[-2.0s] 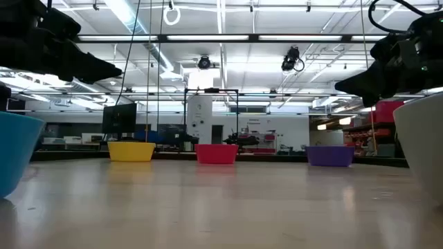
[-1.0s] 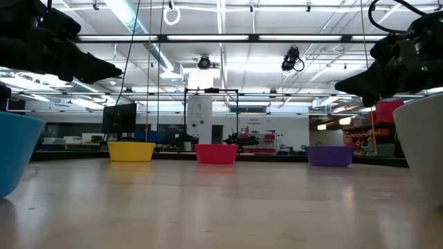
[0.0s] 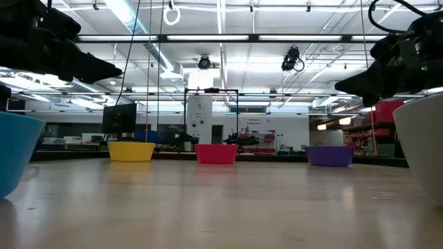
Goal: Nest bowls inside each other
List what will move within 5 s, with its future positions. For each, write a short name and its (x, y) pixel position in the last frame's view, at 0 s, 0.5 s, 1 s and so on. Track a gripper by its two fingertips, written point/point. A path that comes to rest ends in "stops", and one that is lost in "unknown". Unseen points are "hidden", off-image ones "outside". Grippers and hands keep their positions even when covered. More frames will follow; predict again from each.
robot's left gripper: (122, 73)/(116, 70) (122, 73)/(116, 70) (122, 73)/(116, 70) (122, 72)/(116, 69) (122, 72)/(116, 69) (124, 63)/(119, 58) (125, 62)/(123, 56) (125, 63)/(123, 58) (125, 67)/(123, 62) (124, 70)/(123, 65) (124, 72)/(122, 68)
robot's right gripper: (336, 87)/(335, 88) (336, 87)/(335, 88) (336, 87)/(335, 88) (334, 79)/(334, 79) (334, 75)/(333, 75) (335, 101)/(335, 101) (330, 118)/(332, 122) (314, 103)/(318, 111) (309, 122)/(312, 122) (319, 132)/(322, 133) (317, 143)/(320, 144)

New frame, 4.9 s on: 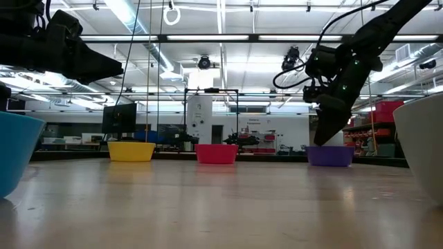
purple bowl: (330, 156) (330, 156) (330, 156) (317, 141) (295, 115) (287, 65) (329, 26) (368, 17) (399, 24) (407, 24) (422, 32)
robot's left gripper: (124, 72)/(122, 67) (124, 73)/(122, 68) (124, 73)/(122, 68) (124, 73)/(122, 68) (123, 78)/(122, 74) (123, 79)/(121, 75) (123, 79)/(121, 75) (123, 80)/(121, 75) (123, 81)/(122, 76) (123, 85)/(122, 80) (123, 85)/(123, 81)
robot's right gripper: (317, 141)/(320, 142) (322, 150)/(324, 150) (322, 153)/(325, 153) (322, 152)/(322, 152) (287, 126)/(287, 126) (287, 49)/(287, 49) (342, 12)/(342, 12) outside outside outside outside

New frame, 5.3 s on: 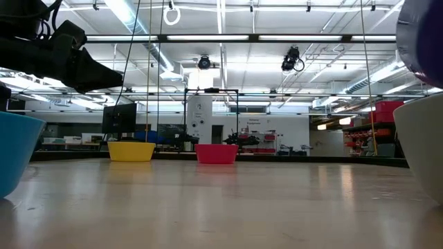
purple bowl: (433, 38) (437, 75) hidden hidden hidden hidden hidden hidden hidden hidden hidden
robot's left gripper: (123, 85)/(123, 81) (123, 86)/(123, 81) (123, 86)/(123, 81) (123, 86)/(123, 81) (123, 86)/(123, 81) (123, 91)/(119, 84) (124, 97)/(121, 92) (126, 94)/(124, 88) (128, 94)/(122, 86) (130, 120)/(129, 117) (147, 131)/(152, 131)
robot's right gripper: outside outside outside outside (356, 62)/(334, 77) (277, 82)/(275, 81) (307, 51)/(303, 54) (380, 31)/(363, 37) (394, 73)/(376, 77) (374, 63)/(362, 67) (363, 62)/(354, 67)

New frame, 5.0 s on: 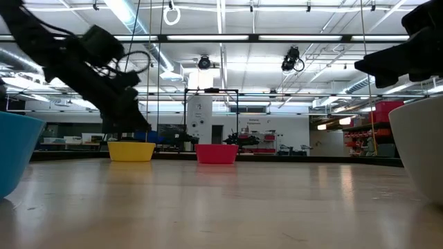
yellow bowl: (132, 151) (138, 151) (142, 151) (167, 134) (210, 83) (302, 53) (371, 42) (406, 40) (440, 88) (437, 97) hidden
large white bowl: (428, 147) (428, 147) (428, 147) (428, 147) (428, 147) (428, 147) (428, 147) (428, 147) (427, 147) (421, 150) (420, 150)
robot's left gripper: (147, 131)/(152, 131) (161, 149)/(167, 152) (158, 152)/(159, 152) (178, 137)/(178, 137) (219, 66)/(219, 66) (319, 34)/(319, 34) outside outside outside outside outside
robot's right gripper: (363, 62)/(354, 67) (364, 66)/(355, 70) (364, 66)/(355, 70) (364, 66)/(355, 71) (365, 77)/(356, 81) stops

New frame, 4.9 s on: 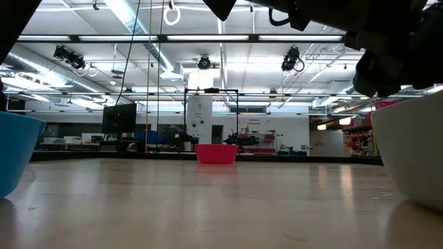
robot's left gripper: outside outside outside outside outside outside (369, 50)/(370, 50) (169, 62)/(169, 62) (45, 103)/(45, 103) (8, 113)/outside (27, 126)/outside
robot's right gripper: (365, 73)/(355, 78) (365, 75)/(356, 80) (370, 73)/(359, 79) (370, 74)/(359, 80) (370, 74)/(359, 80) (370, 74)/(359, 80) (371, 79)/(359, 85) (371, 79)/(359, 84) (372, 78)/(360, 85) stops

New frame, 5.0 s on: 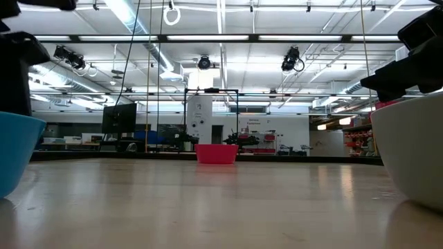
blue bowl: (10, 154) (10, 154) (96, 72) (223, 11) (337, 6) (417, 31) (418, 61) hidden hidden hidden hidden
large white bowl: (420, 150) (420, 150) (420, 150) (420, 150) (420, 150) (420, 150) (420, 150) (416, 150) (407, 151) (393, 152) (386, 152)
robot's left gripper: (27, 123)/outside (14, 148)/outside (95, 99)/(95, 99) outside outside (412, 15)/(413, 14) (414, 47)/(414, 46) (412, 63)/(412, 62) (425, 116)/(426, 116) (378, 112)/(379, 111) (363, 127)/(368, 125)

